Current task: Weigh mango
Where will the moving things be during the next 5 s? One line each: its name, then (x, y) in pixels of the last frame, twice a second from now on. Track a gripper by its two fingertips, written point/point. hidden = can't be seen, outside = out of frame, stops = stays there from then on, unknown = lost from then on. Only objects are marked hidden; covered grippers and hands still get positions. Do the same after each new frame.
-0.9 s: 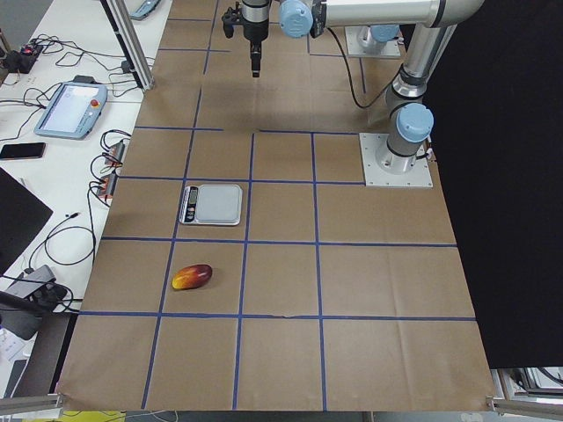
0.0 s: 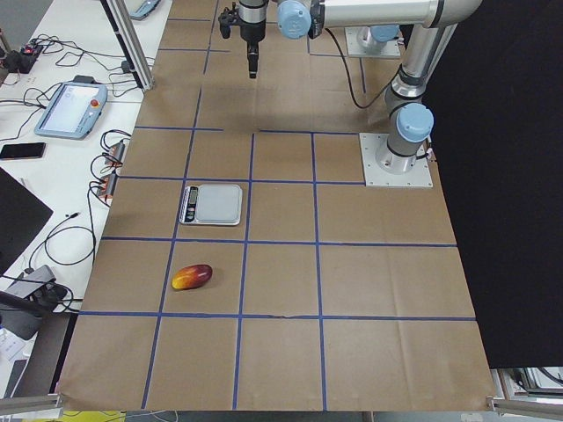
red-yellow mango: (192, 277) (192, 277) (192, 277) (192, 277) (192, 277) (192, 277) (192, 275) (192, 263) (192, 252) (201, 218) (213, 186)
black two-finger gripper: (252, 78)/(253, 65) (231, 135)/(232, 120) (210, 192)/(212, 175) (190, 245)/(193, 227) (190, 262)/(192, 244) (189, 279)/(192, 260) (189, 291)/(192, 272) (190, 279)/(193, 262) (191, 267)/(194, 252) (202, 232)/(204, 217) (214, 197)/(215, 184)

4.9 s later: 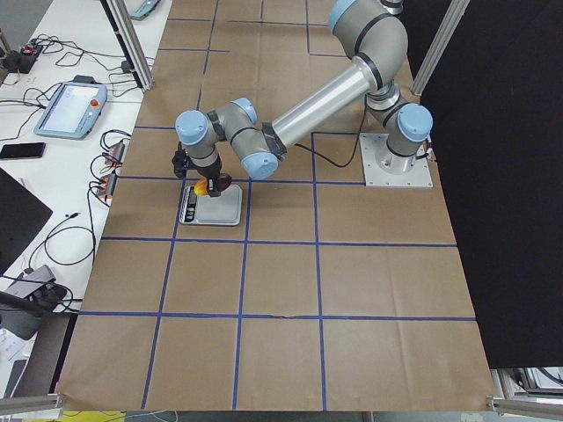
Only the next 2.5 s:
red-yellow mango: (213, 185) (212, 193) (211, 195) stops
black two-finger gripper: (214, 196)/(216, 183) (213, 200)/(215, 188) (218, 177)/(219, 164) (223, 153)/(224, 139) (231, 126)/(232, 113) (255, 90)/(255, 77)

